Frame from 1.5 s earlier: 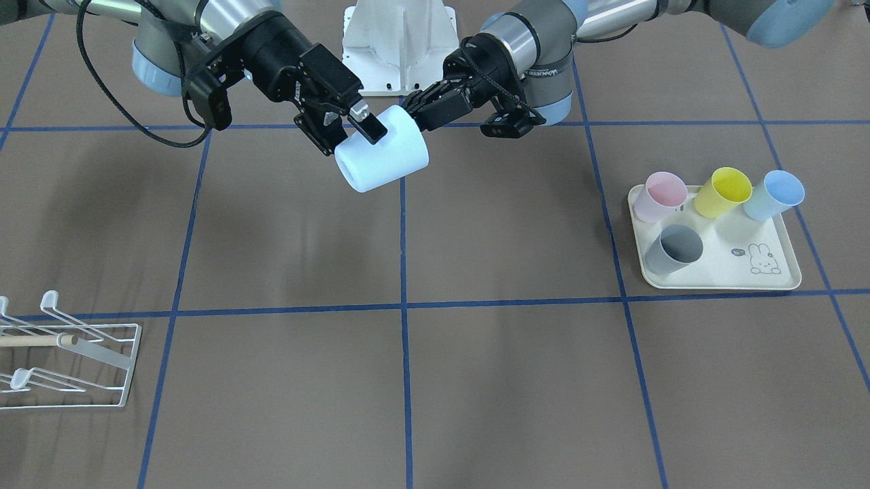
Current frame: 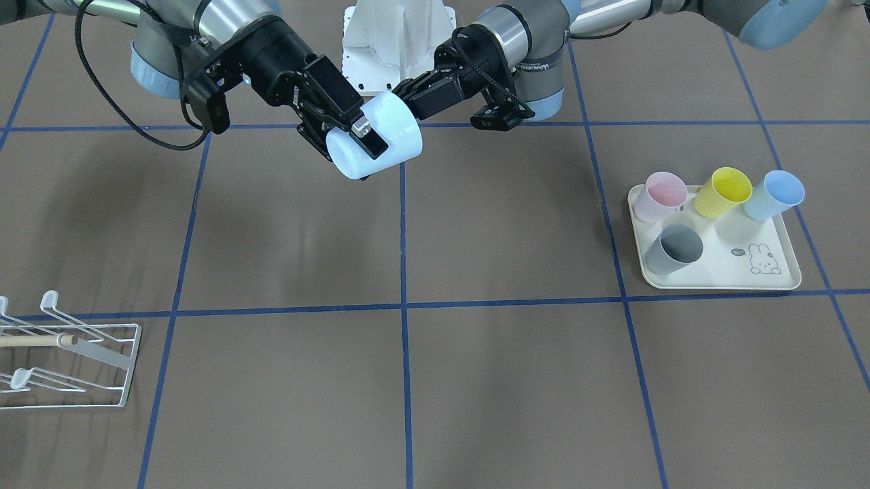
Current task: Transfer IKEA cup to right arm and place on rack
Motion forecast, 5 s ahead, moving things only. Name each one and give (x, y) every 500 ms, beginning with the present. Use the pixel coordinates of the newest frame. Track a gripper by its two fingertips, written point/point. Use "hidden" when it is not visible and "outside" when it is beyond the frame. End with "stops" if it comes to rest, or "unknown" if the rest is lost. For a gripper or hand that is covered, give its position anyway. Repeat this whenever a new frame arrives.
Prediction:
pale blue cup: (374, 136) (288, 182) (201, 228) hidden hidden hidden hidden hidden hidden hidden hidden
robot's left gripper: (371, 129)/(375, 130) (368, 116)/(398, 115) (381, 129)/(397, 105) (409, 167)/(403, 132) (476, 198)/(456, 163) (492, 201)/(469, 167) stops
robot's right gripper: (383, 156)/(372, 176) (358, 171)/(348, 192) (253, 237)/(233, 256) (25, 297)/outside outside outside outside outside outside outside outside

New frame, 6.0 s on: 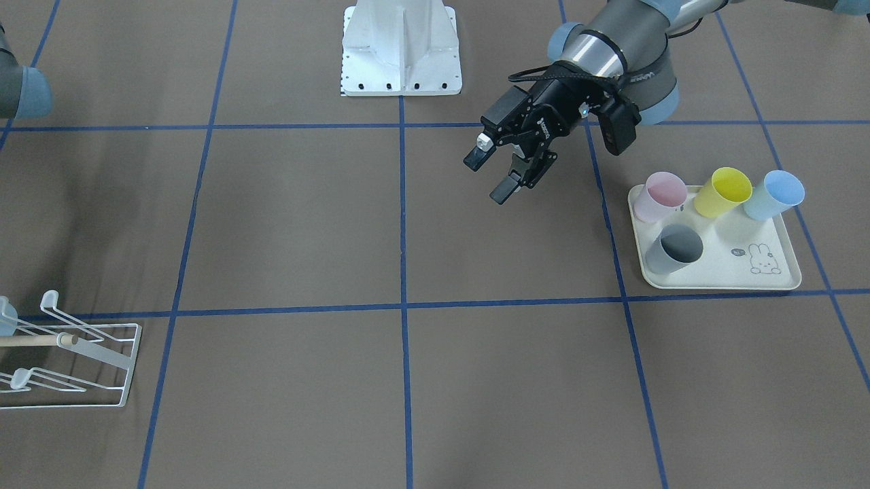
robot's left gripper: (525, 209)/(498, 179) (638, 191)/(602, 166) (712, 181)/(668, 163) (721, 201)/(674, 192) (724, 235)/(677, 226) (728, 241)/(680, 231) (728, 244)/(681, 235) (722, 249)/(681, 241) (715, 252)/(681, 246) (705, 255)/(687, 252) (716, 256)/(715, 256)
robot's right gripper: outside (27, 246)/outside (135, 223)/(88, 241) (178, 212)/(133, 232) (192, 208)/(149, 229) stops

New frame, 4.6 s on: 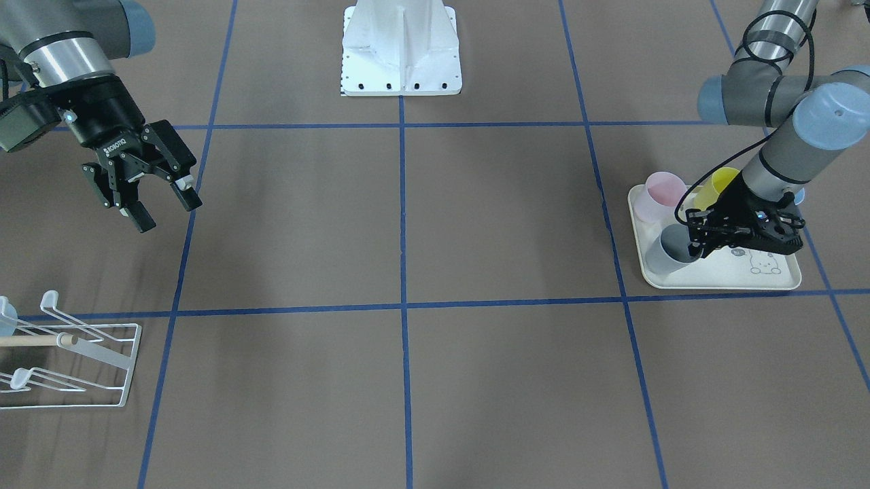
grey cup: (673, 250) (682, 262) (691, 273) (695, 282) (616, 248) (537, 215) (464, 185) (439, 178) (417, 167) (396, 155) (375, 143)
robot's left gripper: (703, 255)/(688, 253) (724, 257)/(723, 257) (788, 264)/(786, 264) (720, 274)/(719, 275) (591, 240)/(591, 240) (508, 203)/(509, 203) (465, 182)/(465, 182) (432, 171)/(432, 171) (412, 158)/(412, 158) (392, 149)/(393, 149) (378, 140)/(379, 140)
robot's right gripper: (196, 211)/(152, 231) (196, 209)/(153, 230) (201, 204)/(159, 225) (212, 196)/(177, 218) (222, 191)/(194, 212) (272, 162)/(253, 188) (324, 127)/(311, 160) (357, 106)/(344, 144) (358, 109)/(345, 147) stops

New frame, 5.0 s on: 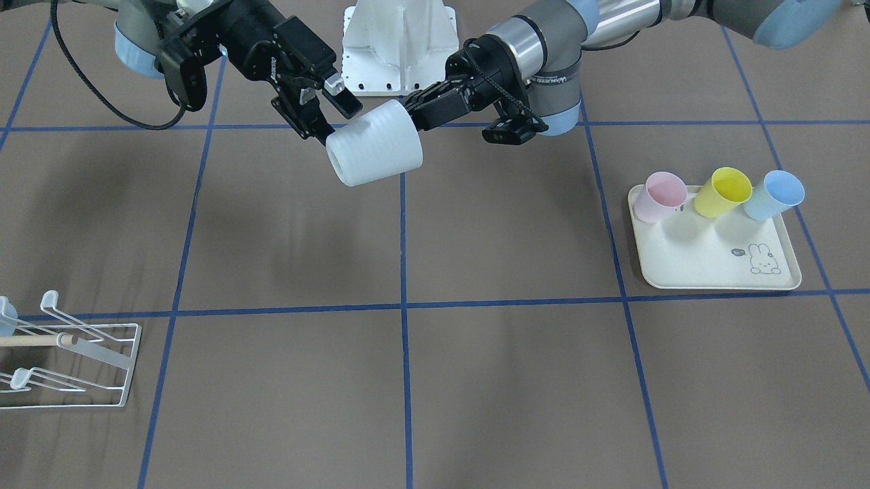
grey cup: (375, 143) (367, 136) (360, 130) (350, 130) (336, 141) (295, 165) (192, 219) (88, 274) (50, 287) (25, 291) (9, 290)
robot's left gripper: (378, 140)/(379, 140) (373, 133)/(374, 133) (364, 127)/(365, 127) (357, 122)/(358, 122) (352, 119)/(363, 119) (357, 116)/(383, 113) (387, 151)/(386, 117) (444, 209)/(415, 170) (584, 276)/(532, 246) (819, 300)/(751, 276) (868, 283)/(801, 263)
robot's right gripper: (358, 116)/(345, 152) (358, 119)/(345, 155) (358, 119)/(345, 155) (359, 125)/(347, 157) (357, 142)/(348, 166) (305, 177)/(296, 200) (194, 249)/(173, 262) (102, 289)/(67, 292) (44, 306)/outside (3, 303)/outside outside

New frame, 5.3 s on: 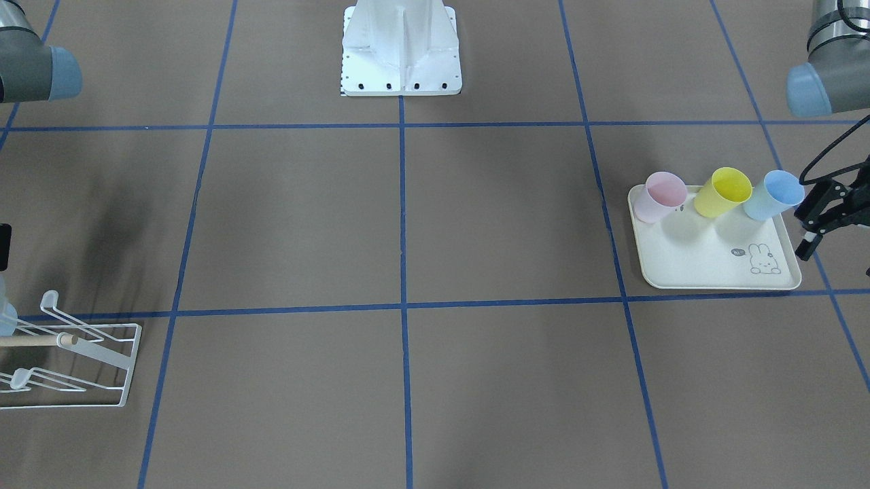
grey cup: (0, 289) (0, 295) (1, 298) (3, 300) (5, 303) (11, 308) (21, 315) stops
robot's left gripper: outside/(805, 260) outside/(806, 259) outside/(806, 259) outside/(806, 259) outside/(806, 259) outside/(805, 259) outside/(805, 259) (869, 276)/(804, 257) outside/(830, 233) outside/(837, 194) outside/(832, 177)
robot's right gripper: outside outside outside outside outside outside (6, 315)/outside (12, 304)/outside (21, 267)/outside (49, 246)/outside (67, 235)/(9, 252)

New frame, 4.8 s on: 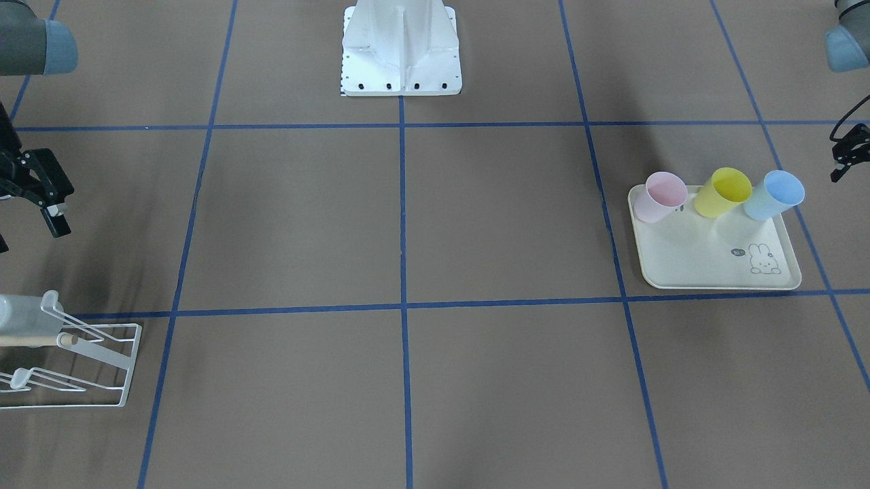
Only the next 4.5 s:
blue cup: (774, 196) (774, 196) (774, 196) (774, 196) (774, 196) (774, 196) (774, 196) (790, 201) (810, 208) (830, 215)
robot's left gripper: outside/(834, 178) (864, 189)/(813, 178) (852, 189)/(803, 178) (842, 191)/(793, 180) (827, 192)/(781, 180) (817, 193)/(778, 183) (806, 197)/(784, 191) (800, 197)/(788, 194) (796, 194)/(794, 194) (847, 211)/(845, 211)

